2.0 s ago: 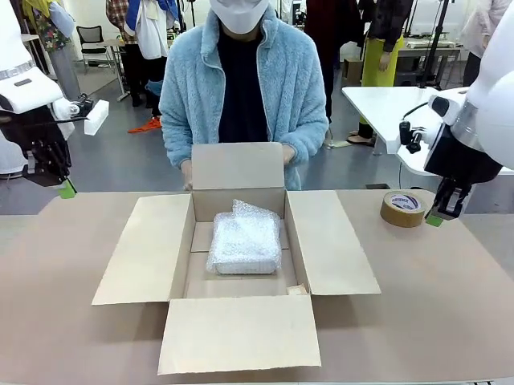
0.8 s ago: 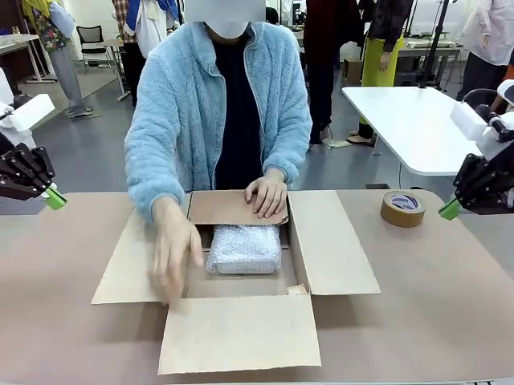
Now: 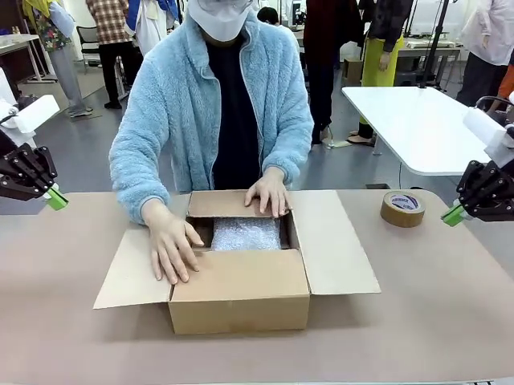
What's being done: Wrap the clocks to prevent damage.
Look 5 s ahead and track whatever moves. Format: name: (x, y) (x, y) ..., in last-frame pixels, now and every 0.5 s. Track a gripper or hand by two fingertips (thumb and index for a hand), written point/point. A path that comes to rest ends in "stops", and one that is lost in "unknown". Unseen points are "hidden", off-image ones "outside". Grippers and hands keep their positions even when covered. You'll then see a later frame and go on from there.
hand on the left: (202, 245)/(198, 270) (191, 212)/(187, 232) (185, 192)/(180, 209) outside outside outside outside outside outside outside outside
hand on the right: (246, 205)/(262, 213) (243, 219)/(268, 238) (241, 227)/(271, 254) (242, 228)/(271, 254) (242, 229)/(271, 254) (242, 229)/(271, 253) (244, 229)/(271, 254) (244, 230)/(271, 254) (245, 230)/(271, 254) stops
robot's left gripper: (63, 207)/(63, 206) (63, 207)/(63, 207) (63, 207)/(63, 207) (63, 207)/(63, 207) (63, 207)/(63, 207) (63, 207)/(63, 207) (68, 257)/(69, 256) (75, 268)/(75, 268) (83, 271)/(83, 270) (104, 266)/(104, 266) (119, 271)/(119, 271)

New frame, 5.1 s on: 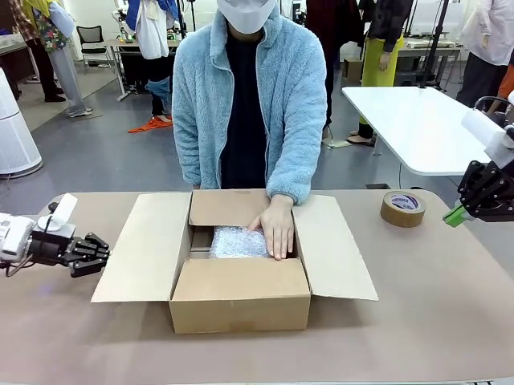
brown cardboard box: (239, 260) (239, 260) (239, 260) (239, 260) (239, 260) (239, 260) (247, 258) (255, 258) stops
hand on the right: (249, 230)/(271, 255) (249, 230)/(271, 256) (249, 230)/(271, 256) (249, 230)/(271, 256) (249, 230)/(271, 256) (249, 231)/(271, 257) (249, 231)/(271, 257) (249, 231)/(271, 257) (249, 232)/(270, 256) (262, 221)/(279, 240) (285, 202)/(293, 215)
robot's left gripper: (123, 266)/(123, 266) (140, 250)/(140, 249) (141, 225)/(141, 225) (142, 224)/(142, 224) (142, 224)/(142, 224) (142, 224)/(142, 223) (173, 194)/(173, 194) (206, 205)/(206, 205) (210, 218)/(210, 218) (207, 229)/(207, 228) (207, 232)/(207, 232)

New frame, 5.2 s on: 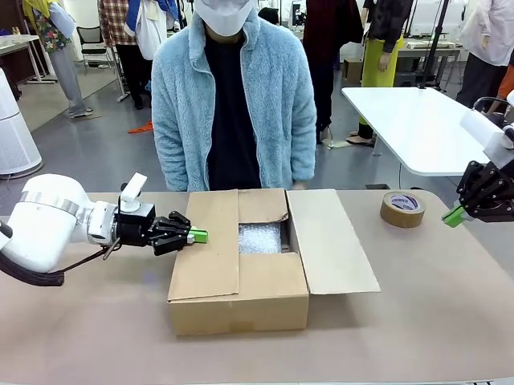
robot's right gripper: (449, 222)/(449, 223) (449, 222)/(449, 223) (449, 222)/(449, 223) (449, 222)/(449, 223) (449, 222)/(449, 223) (449, 222)/(449, 223) (430, 218)/(430, 218) (401, 243)/(401, 243) (403, 246)/(403, 246) (377, 260)/(377, 260) (360, 240)/(360, 240)

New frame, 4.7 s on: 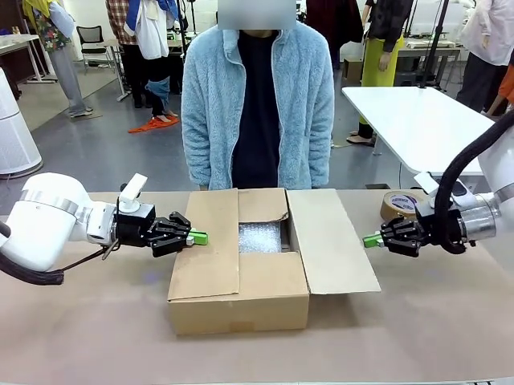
brown cardboard box: (255, 259) (255, 259) (255, 258) (255, 257) (252, 254) (242, 256) (239, 261) stops
roll of brown packing tape: (402, 209) (402, 209) (402, 209) (402, 209) hidden (402, 209) (402, 209) (402, 209) (402, 209) (343, 183) (270, 150)
hand on the left: outside outside outside outside outside outside outside outside (209, 197)/(206, 207) (232, 171)/(231, 182) (261, 138)/(262, 150)
hand on the right: outside outside outside outside outside outside outside (369, 174)/(383, 173) (378, 191)/(391, 194) (333, 170)/(339, 176) (274, 140)/(271, 146)
robot's right gripper: (366, 247)/(366, 247) (359, 244)/(359, 244) (357, 243)/(357, 243) (348, 228)/(348, 228) (322, 212)/(322, 212) (296, 212)/(296, 212) (288, 216)/(288, 217) (276, 218)/(276, 219) stops

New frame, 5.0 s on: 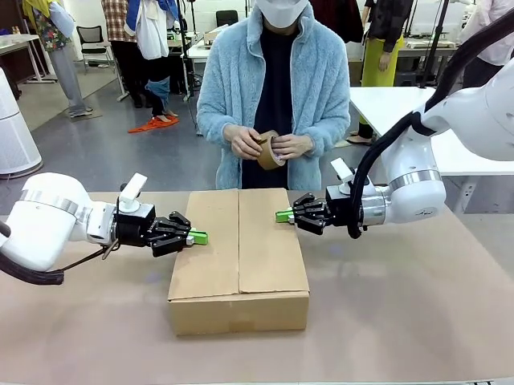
roll of brown packing tape: (270, 150) (257, 164) (243, 179) (233, 194) (235, 214) (235, 216) (235, 216) (236, 201) (236, 183) (235, 173) (235, 170)
hand on the left: (261, 138)/(262, 150) (250, 181)/(248, 192) (238, 224)/(234, 233) (230, 269)/(224, 276) (234, 320)/(227, 327) (246, 313)/(236, 319) (260, 298)/(243, 317) (267, 288)/(245, 317) (267, 286)/(246, 317) (268, 285)/(246, 316) (268, 282)/(248, 314)
hand on the right: (274, 140)/(271, 146) (259, 152)/(261, 162) (244, 164)/(251, 178) (232, 177)/(245, 195) (234, 198)/(251, 215) (233, 199)/(251, 218) (231, 193)/(248, 214) (232, 178)/(246, 200) (232, 164)/(244, 181) (232, 154)/(243, 169) (234, 151)/(243, 165)

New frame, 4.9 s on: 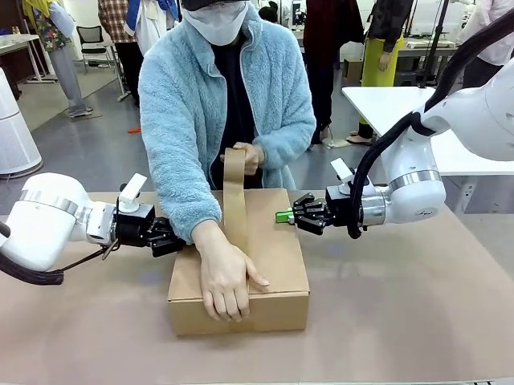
roll of brown packing tape: (234, 168) (237, 180) (238, 188) (240, 185) hidden (398, 214) stops
hand on the left: (268, 283)/(247, 316) (269, 276)/(254, 305) (265, 238)/(262, 261) (256, 200)/(256, 210) (247, 191)/(240, 198) (232, 188)/(224, 195) (205, 191)/(200, 199) (193, 192)/(188, 201) (194, 190)/(189, 200) (184, 188)/(184, 201) (186, 195)/(184, 215)
hand on the right: (234, 147)/(242, 162) (236, 167)/(246, 178) (237, 180)/(248, 187) (238, 175)/(250, 186) (309, 171)/(322, 178) (364, 185)/(377, 191) (344, 193)/(354, 199) (311, 190)/(320, 197) (294, 188)/(304, 197) (294, 185)/(298, 205) (289, 191)/(294, 213)
robot's left gripper: (207, 240)/(207, 240) (207, 240)/(207, 240) (207, 240)/(207, 239) (207, 240)/(207, 240) (207, 240)/(207, 239) (207, 240)/(207, 239) (186, 217)/(186, 216) (131, 191)/(131, 190) (100, 171)/(100, 171) (105, 177)/(106, 176) (105, 176)/(105, 176)
robot's right gripper: (276, 217)/(276, 217) (276, 217)/(276, 217) (276, 217)/(276, 217) (276, 217)/(276, 217) (276, 217)/(276, 217) (276, 217)/(276, 217) (280, 197)/(280, 197) (303, 160)/(303, 161) (320, 176)/(320, 177) stops

